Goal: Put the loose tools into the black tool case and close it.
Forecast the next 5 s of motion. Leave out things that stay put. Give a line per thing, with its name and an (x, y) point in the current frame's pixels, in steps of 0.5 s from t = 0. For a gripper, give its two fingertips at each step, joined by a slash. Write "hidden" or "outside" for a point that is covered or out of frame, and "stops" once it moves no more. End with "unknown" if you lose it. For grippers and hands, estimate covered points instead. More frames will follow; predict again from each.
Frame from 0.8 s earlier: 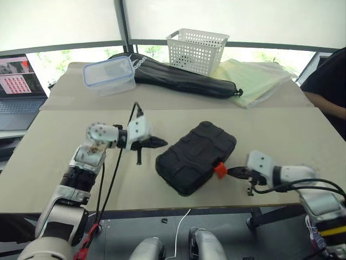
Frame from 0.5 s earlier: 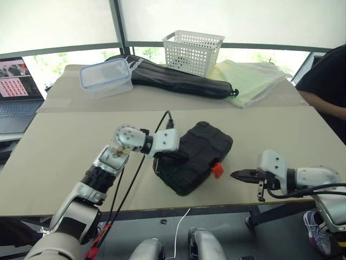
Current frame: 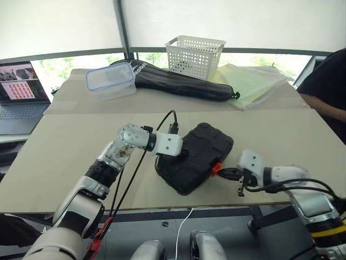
black tool case with red latch: (194, 159) (196, 159) (198, 159) (198, 159) (197, 156) (194, 153) (194, 150) (190, 145) (186, 143) (185, 143) (180, 142)
left gripper: (189, 152)/(188, 154) (191, 152)/(190, 154) (192, 152)/(191, 154) (192, 152)/(191, 154) (194, 152)/(193, 154) (194, 153)/(193, 154) (195, 149)/(194, 151) (194, 145)/(192, 146) (191, 143)/(190, 145) (187, 137)/(186, 139) (189, 134)/(188, 136)
right gripper: (217, 172)/(217, 174) (223, 174)/(223, 176) (218, 168)/(219, 171) (227, 181)/(227, 182) (221, 175)/(222, 176) (219, 163)/(220, 165) (219, 158)/(219, 160) (216, 152)/(216, 153) (213, 146)/(214, 147) (212, 145)/(212, 146) (207, 142)/(208, 143)

